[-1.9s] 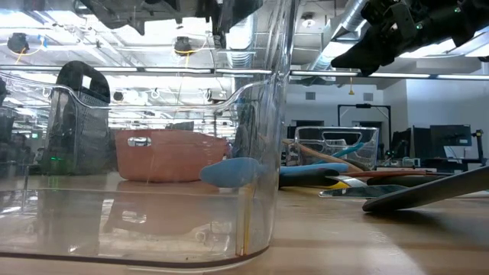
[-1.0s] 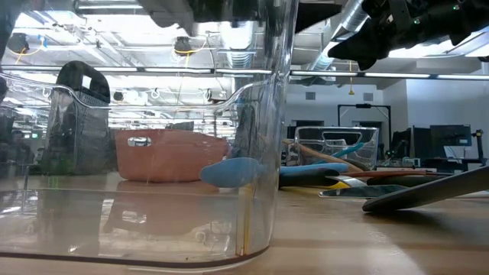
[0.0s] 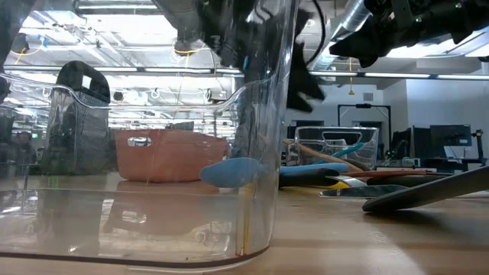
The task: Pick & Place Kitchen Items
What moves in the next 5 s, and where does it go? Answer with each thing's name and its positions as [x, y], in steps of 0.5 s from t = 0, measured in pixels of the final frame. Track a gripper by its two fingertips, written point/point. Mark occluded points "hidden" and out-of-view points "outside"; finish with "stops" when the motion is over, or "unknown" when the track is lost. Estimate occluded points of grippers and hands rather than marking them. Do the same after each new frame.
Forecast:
robot's left gripper: [312, 103]/[322, 92] [272, 134]/[283, 130] [290, 122]/[300, 116] [345, 107]/[357, 98] [290, 142]/[301, 140] [265, 165]/[275, 165] [265, 165]/[275, 165] [266, 165]/[276, 165] [259, 176]/[269, 177] [261, 176]/[266, 176] [263, 151]/[266, 151]
robot's right gripper: [329, 50]/[329, 50] [329, 50]/[329, 50] [333, 46]/[333, 46] [350, 41]/[350, 41] stops

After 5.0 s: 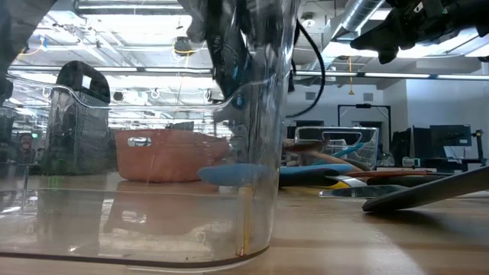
copper scoop with dark handle: [278, 148] [272, 76] [263, 41] [258, 41] [254, 41] [253, 42] [252, 43] [251, 43] [260, 40] [275, 37] [290, 33]
robot's left gripper: [263, 151]/[266, 151] [263, 68]/[264, 68] [254, 63]/[255, 63] [258, 51]/[259, 50] [257, 51]/[259, 50] [259, 50]/[260, 49] [260, 50]/[261, 49] [260, 54]/[261, 53] [259, 54]/[261, 53] [258, 53]/[260, 51] [238, 48]/[241, 46]
robot's right gripper: [350, 44]/[350, 44] [350, 44]/[350, 44] [350, 44]/[350, 44] [344, 30]/[344, 30] [304, 36]/[304, 37] [268, 38]/[271, 48] [247, 39]/[252, 51] [250, 32]/[252, 41] [251, 38]/[252, 40] [251, 40]/[252, 42] [273, 34]/[273, 35]

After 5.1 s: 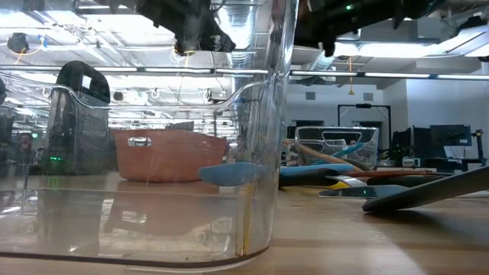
copper scoop with dark handle: [293, 32] [298, 68] [304, 103] [309, 133] [314, 140] [319, 146] stops
robot's left gripper: [234, 45]/[236, 43] [206, 47]/[207, 46] [184, 61]/[185, 61] stops
robot's right gripper: [281, 38]/[282, 39] [304, 77]/[305, 78] [301, 114]/[303, 115] [303, 136]/[305, 138] [310, 118]/[317, 123] [337, 58]/[339, 64] [372, 40]/[370, 47] [379, 69]/[376, 77] [357, 117]/[355, 123] [319, 97]/[318, 103] [295, 38]/[292, 45]

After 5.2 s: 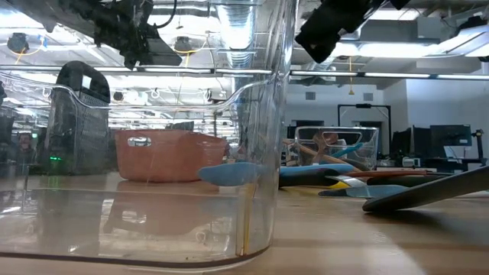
robot's right gripper: [302, 33]/[297, 40] [313, 43]/[308, 50] [322, 57]/[318, 63] [367, 36]/[367, 38] [446, 10]/[446, 10] [433, 36]/[433, 36] [474, 129]/[474, 129] [430, 122]/[430, 122] [428, 144]/[428, 144] [435, 144]/[426, 148] [449, 139]/[427, 150]

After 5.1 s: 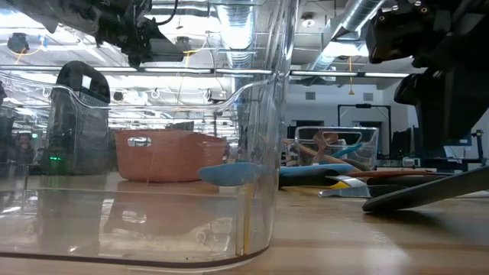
metal server with green-tipped handle: [405, 192] [405, 192] [405, 192] [405, 192] [405, 192] [405, 192] [405, 192] [407, 192] [408, 189] [403, 185] [396, 173]
robot's right gripper: [450, 139]/[427, 150] [448, 139]/[427, 150] [454, 157]/[432, 165] [452, 164]/[431, 172] [452, 165]/[431, 172] [453, 165]/[431, 172] [453, 164]/[431, 172] [472, 170]/[443, 175] [482, 224]/[451, 212] [469, 208]/[455, 205] [467, 204]/[463, 203]

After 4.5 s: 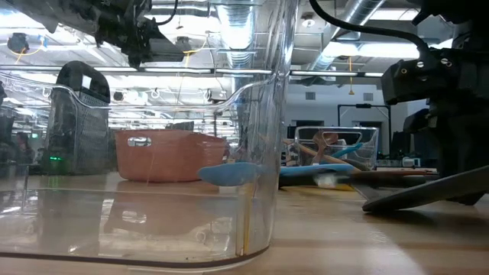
metal server with green-tipped handle: [403, 185] [396, 173] [389, 126] [385, 47] [376, 33] [376, 50] [364, 54] [327, 52] [299, 53] [277, 57] [261, 60]
robot's left gripper: [186, 53]/[186, 52] [186, 53]/[186, 52] [186, 53]/[186, 52] [186, 53]/[186, 52] [186, 53]/[186, 52] [187, 49]/[188, 48] [198, 44]/[199, 43] [212, 53]/[213, 52] [224, 35]/[224, 35] [234, 48]/[235, 47] [243, 37]/[244, 29]
robot's right gripper: [469, 208]/[455, 205] [467, 204]/[463, 203] [435, 153]/[432, 153] [386, 71]/[384, 72] [360, 30]/[360, 30] [375, 71]/[376, 70] [356, 63]/[356, 64] [312, 58]/[313, 59] [293, 67]/[294, 68] [272, 67]/[272, 67] [252, 72]/[253, 72]

